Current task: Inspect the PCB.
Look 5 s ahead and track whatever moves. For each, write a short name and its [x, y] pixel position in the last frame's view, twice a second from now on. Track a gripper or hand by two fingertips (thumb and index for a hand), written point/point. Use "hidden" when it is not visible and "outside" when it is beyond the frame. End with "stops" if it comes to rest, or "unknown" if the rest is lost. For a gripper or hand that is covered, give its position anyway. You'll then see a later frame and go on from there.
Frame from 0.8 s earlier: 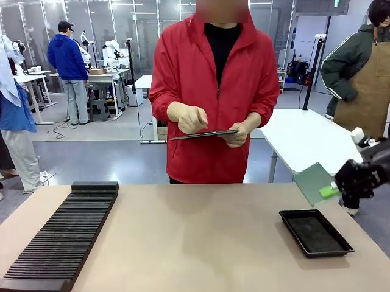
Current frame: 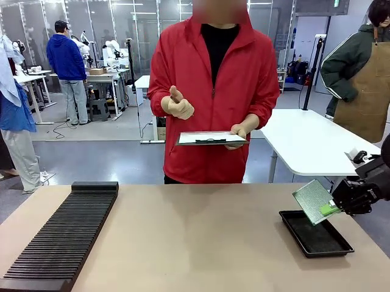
green circuit board: [316, 202] [313, 206] [311, 219] [310, 224] [308, 226] [306, 230] stops
hand on the left: [173, 88]/[186, 106] [179, 89]/[199, 106] [189, 94]/[199, 111] [193, 97]/[200, 111] [199, 96]/[205, 110] [205, 95]/[211, 109] [204, 97]/[210, 111] [177, 100]/[188, 111] [157, 101]/[171, 110] [165, 97]/[176, 108] [173, 89]/[183, 101]
hand on the right: [232, 133]/[224, 144] [226, 123]/[216, 130] [224, 120]/[211, 125] [227, 120]/[214, 126] [234, 119]/[222, 125] [234, 120]/[223, 128] [232, 121]/[221, 128] [228, 124]/[217, 133] [224, 127]/[215, 138] [223, 129]/[217, 141] [226, 128]/[218, 141]
robot's right gripper: [322, 213]/[321, 213] [318, 218]/[318, 218] [317, 231]/[316, 230] [314, 235]/[314, 234] [315, 236]/[310, 231] [322, 235]/[307, 226] [334, 227]/[314, 217] [335, 229]/[314, 219] [335, 229]/[314, 219] [335, 225]/[315, 215] [364, 207]/[358, 185]

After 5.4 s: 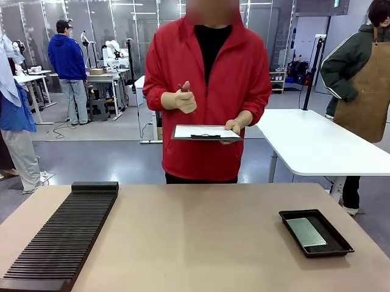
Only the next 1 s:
hand on the left: [188, 82]/[193, 94] [189, 81]/[200, 96] [190, 81]/[205, 97]

